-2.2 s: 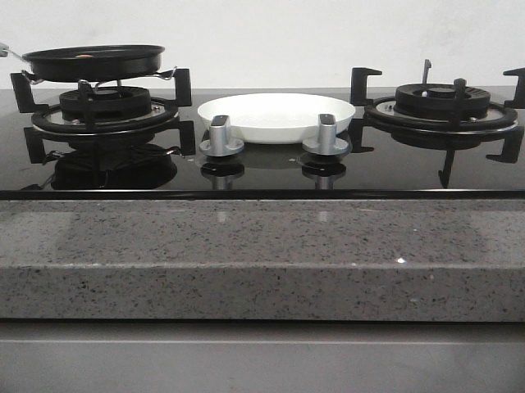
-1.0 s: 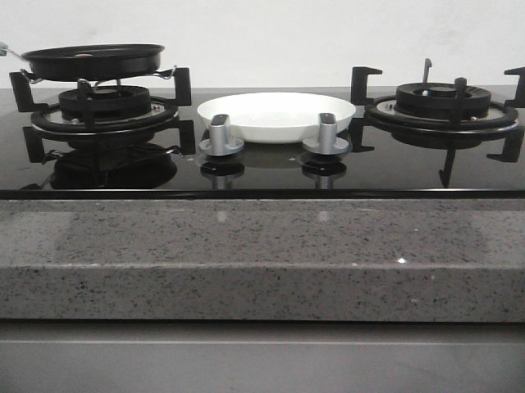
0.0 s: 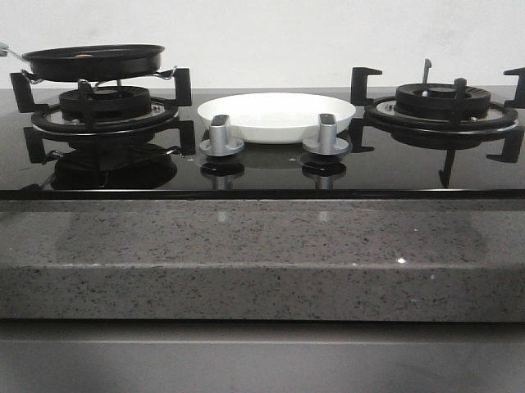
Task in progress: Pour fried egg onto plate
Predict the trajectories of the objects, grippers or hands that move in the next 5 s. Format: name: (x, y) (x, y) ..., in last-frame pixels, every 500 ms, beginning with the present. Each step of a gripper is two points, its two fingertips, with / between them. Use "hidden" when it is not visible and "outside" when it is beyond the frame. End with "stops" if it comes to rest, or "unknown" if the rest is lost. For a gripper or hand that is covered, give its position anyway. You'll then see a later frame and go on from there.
robot's right gripper: outside outside outside outside outside outside (389, 34)/(427, 42) (355, 77)/(390, 84) (355, 95)/(380, 99) (355, 110)/(376, 113) (356, 107)/(359, 107)

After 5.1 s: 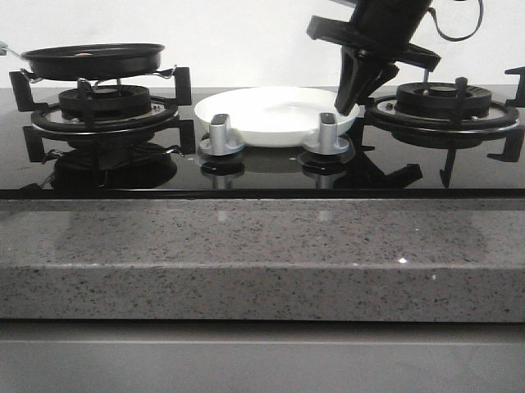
white plate: (276, 116) hidden hidden hidden (287, 113) stops
robot's left gripper: outside outside outside outside outside outside outside outside outside outside (6, 44)/outside
robot's right gripper: (356, 106)/(358, 106) (350, 45)/(352, 46) outside outside (394, 80)/(397, 81) (387, 94)/(390, 94) stops

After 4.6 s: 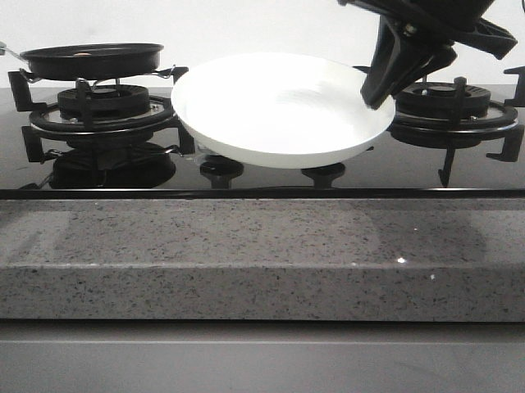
black frying pan: (90, 62) (90, 62) (91, 61) (95, 57) (99, 54) hidden (217, 0) (247, 4) (265, 3) (262, 0) (166, 10)
fried egg: (88, 63) hidden hidden (93, 57) (98, 55) hidden (207, 3) (235, 8) (272, 15) (310, 78) (318, 100)
robot's left gripper: outside (6, 43)/outside (12, 32)/(18, 5) (14, 24)/(17, 12) (15, 4)/outside outside outside outside outside outside outside

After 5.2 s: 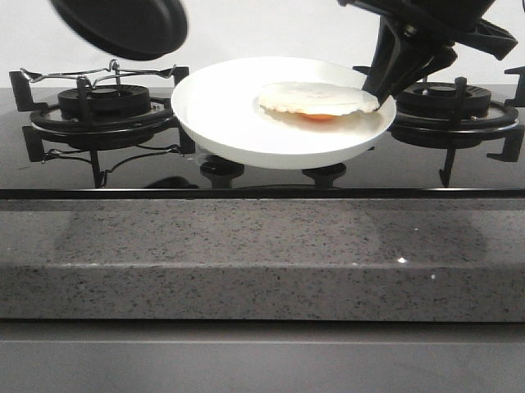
white plate: (284, 113) (284, 113) (284, 113) (284, 113) (284, 113) (284, 113) (284, 113) (284, 113) (280, 98) (264, 68) (254, 65)
black frying pan: (116, 15) (97, 44) (93, 57) stops
fried egg: (318, 101) (318, 101) (318, 101) (318, 101) (318, 101) (318, 101) (318, 101) (318, 101) (315, 87) (295, 63) (280, 64)
robot's left gripper: outside (13, 3)/outside (17, 25)/(18, 13) (17, 38)/outside outside outside outside outside outside stops
robot's right gripper: (387, 94)/(389, 94) (387, 94)/(389, 94) (387, 94)/(389, 94) (387, 94)/(389, 94) (387, 94)/(389, 94) (387, 94)/(389, 94) (387, 94)/(389, 94) (387, 93)/(389, 94) (386, 92)/(388, 93) outside (340, 66)/(342, 66)

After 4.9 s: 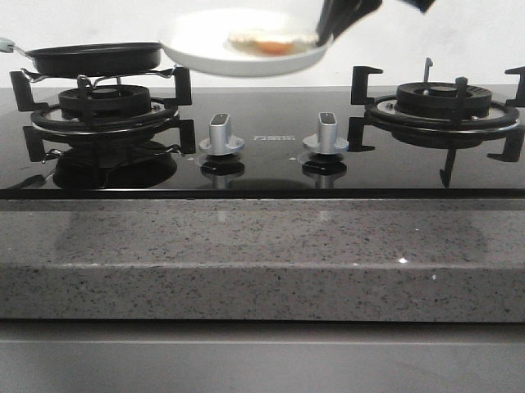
white plate: (246, 43) (262, 93) (265, 104) (267, 116) stops
fried egg: (273, 42) (288, 90) (290, 101) (292, 112) stops
robot's right gripper: (336, 45)/(339, 46) (351, 98)/(353, 99) (345, 98)/(366, 105) (362, 7)/(386, 15) outside outside outside outside stops

